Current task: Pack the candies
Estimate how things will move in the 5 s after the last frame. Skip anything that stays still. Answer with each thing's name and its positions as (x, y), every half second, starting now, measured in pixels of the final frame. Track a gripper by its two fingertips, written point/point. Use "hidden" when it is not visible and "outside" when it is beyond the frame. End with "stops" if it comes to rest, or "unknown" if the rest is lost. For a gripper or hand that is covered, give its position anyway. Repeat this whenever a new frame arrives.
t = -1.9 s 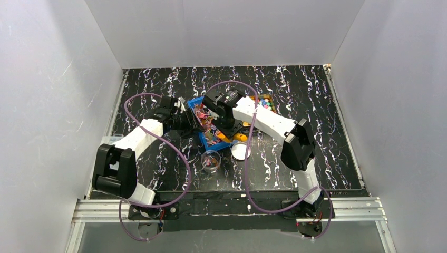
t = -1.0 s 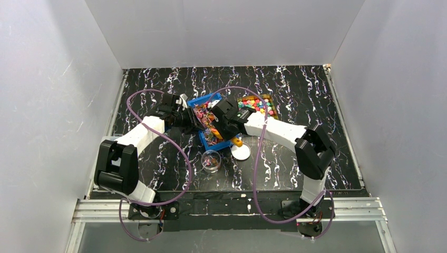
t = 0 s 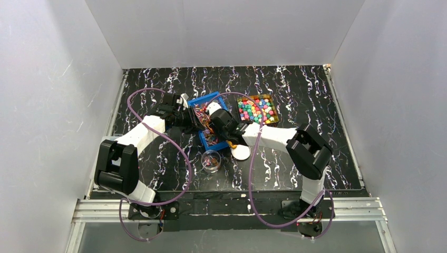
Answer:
orange plastic scoop: (221, 133) (221, 133) (226, 132) (230, 135) (234, 139) (234, 152) (235, 165) (232, 171) (229, 170) (227, 168) (227, 166)
robot's left gripper: (202, 130)/(205, 130) (202, 131)/(205, 130) (198, 136)/(209, 132) (199, 132)/(211, 128) (198, 133)/(209, 131) (192, 142)/(203, 143) (188, 153)/(199, 155) (186, 156)/(198, 160) stops
robot's right gripper: (219, 133)/(224, 130) (220, 133)/(225, 130) (226, 134)/(231, 130) (230, 135)/(235, 131) (232, 143)/(236, 138) (235, 162)/(239, 157) (235, 171)/(239, 166) (232, 175)/(236, 170) (230, 175)/(233, 169) (232, 173)/(235, 168) (232, 170)/(236, 164)

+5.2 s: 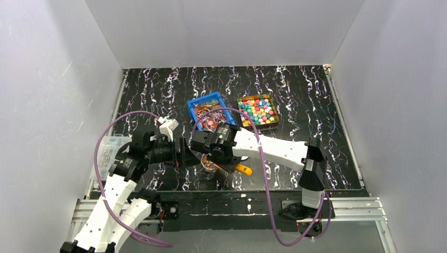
orange plastic scoop: (228, 166) (228, 166) (228, 165) (228, 165) (230, 166) (232, 166) (233, 166) (234, 158) (243, 141) (258, 130) (273, 124)
robot's left gripper: (188, 158)/(199, 162) (189, 159)/(200, 163) (190, 159)/(200, 163) (192, 162)/(202, 164) (194, 162)/(203, 162) (195, 162)/(204, 161) (196, 160)/(205, 160) (198, 151)/(208, 150) (201, 131)/(213, 127) (219, 117)/(233, 113) (243, 113)/(259, 110)
robot's right gripper: (233, 171)/(237, 165) (232, 169)/(236, 164) (232, 170)/(236, 165) (231, 168)/(235, 162) (231, 172)/(234, 165) (233, 171)/(236, 164) (232, 170)/(235, 163) (236, 163)/(239, 157) (247, 150)/(252, 145) (262, 129)/(268, 126) (273, 127)/(280, 126)

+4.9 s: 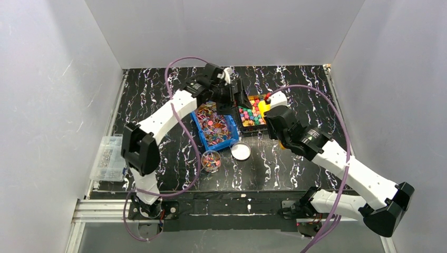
orange plastic scoop: (272, 123) (275, 125) (279, 128) (280, 129) (279, 128) (280, 128) (279, 129) (275, 131) (270, 133) (266, 136) (262, 137)
blue bin of wrapped candies: (212, 122) (211, 122) (210, 123) (198, 123) (189, 123) stops
square tin of colorful candies: (256, 113) (256, 113) (256, 113) (256, 113) (256, 113) (256, 113) (256, 113) (254, 115) (249, 122) (243, 127) (239, 131)
robot's left gripper: (237, 113)/(252, 109) (242, 118)/(257, 117) (241, 120)/(253, 118) (238, 120)/(251, 120) (217, 131)/(230, 132) (227, 124)/(240, 125) (234, 123)/(246, 123) (237, 124)/(243, 124) (236, 126)/(237, 126) (223, 138)/(223, 138) (219, 137)/(226, 138)
robot's right gripper: (270, 126)/(276, 124) (277, 127)/(283, 126) (278, 129)/(285, 128) (277, 132)/(284, 131) (276, 132)/(283, 131) (276, 132)/(282, 131) (277, 132)/(283, 131) (277, 132)/(284, 131) (272, 138)/(278, 135) (267, 139)/(272, 135) (264, 142)/(268, 136)

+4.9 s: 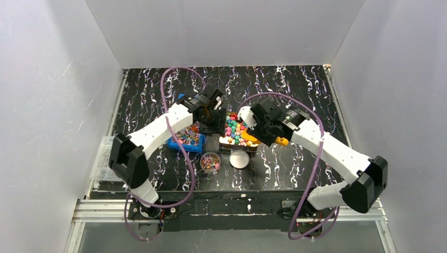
orange plastic scoop: (263, 138) (260, 135) (256, 134) (251, 135) (247, 137) (241, 135) (240, 134) (240, 134) (242, 134) (247, 134) (243, 147)
robot's left gripper: (215, 135)/(225, 136) (195, 138)/(209, 141) (182, 148)/(197, 153) (177, 154)/(193, 161) (175, 155)/(192, 162) (175, 154)/(192, 161) (175, 154)/(191, 161) stops
robot's right gripper: (263, 142)/(266, 136) (262, 139)/(265, 134) (262, 138)/(265, 133) (256, 140)/(259, 135) (248, 141)/(251, 136) (240, 137)/(244, 132) (240, 136)/(243, 132) (241, 134)/(245, 130) (245, 134)/(249, 130) (248, 138)/(252, 133) (244, 154)/(247, 148)

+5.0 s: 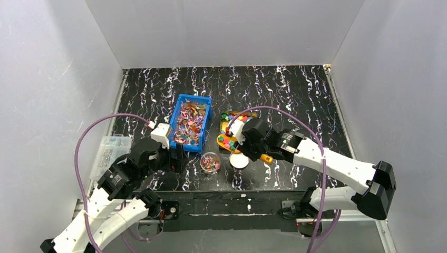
orange plastic scoop: (242, 149) (240, 160) (238, 166) (234, 168) (233, 169) (232, 170) (231, 169) (237, 160) (251, 141) (249, 137) (246, 135)
robot's right gripper: (244, 154)/(247, 149) (239, 167)/(241, 161) (240, 171)/(243, 165) (235, 172)/(238, 166) (234, 173)/(238, 167) (234, 174)/(238, 168) (234, 174)/(238, 168) (238, 164)/(243, 158) (253, 147)/(257, 142) (256, 144)/(260, 139) (250, 140)/(254, 136)

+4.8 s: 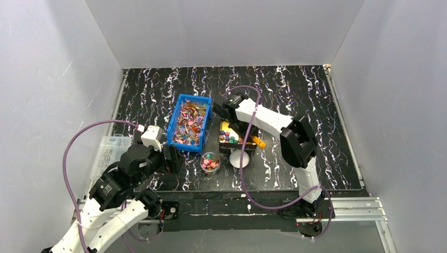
orange plastic scoop: (247, 135) (244, 135) (242, 135) (243, 137) (246, 136) (245, 149) (243, 164) (235, 171) (230, 176) (227, 176) (225, 174)
robot's left gripper: (166, 152)/(185, 158) (166, 152)/(185, 158) (166, 152)/(186, 158) (167, 152)/(186, 158) (167, 152)/(187, 158) (168, 152)/(187, 158) (167, 154)/(186, 160) (162, 154)/(181, 159) (159, 154)/(179, 159) stops
robot's right gripper: (253, 141)/(257, 137) (246, 139)/(250, 135) (242, 136)/(246, 133) (244, 138)/(249, 135) (249, 139)/(254, 135) (246, 154)/(251, 149) (245, 172)/(249, 166) (236, 176)/(241, 171) (231, 181)/(236, 177) (227, 184)/(232, 181) (226, 179)/(231, 176)

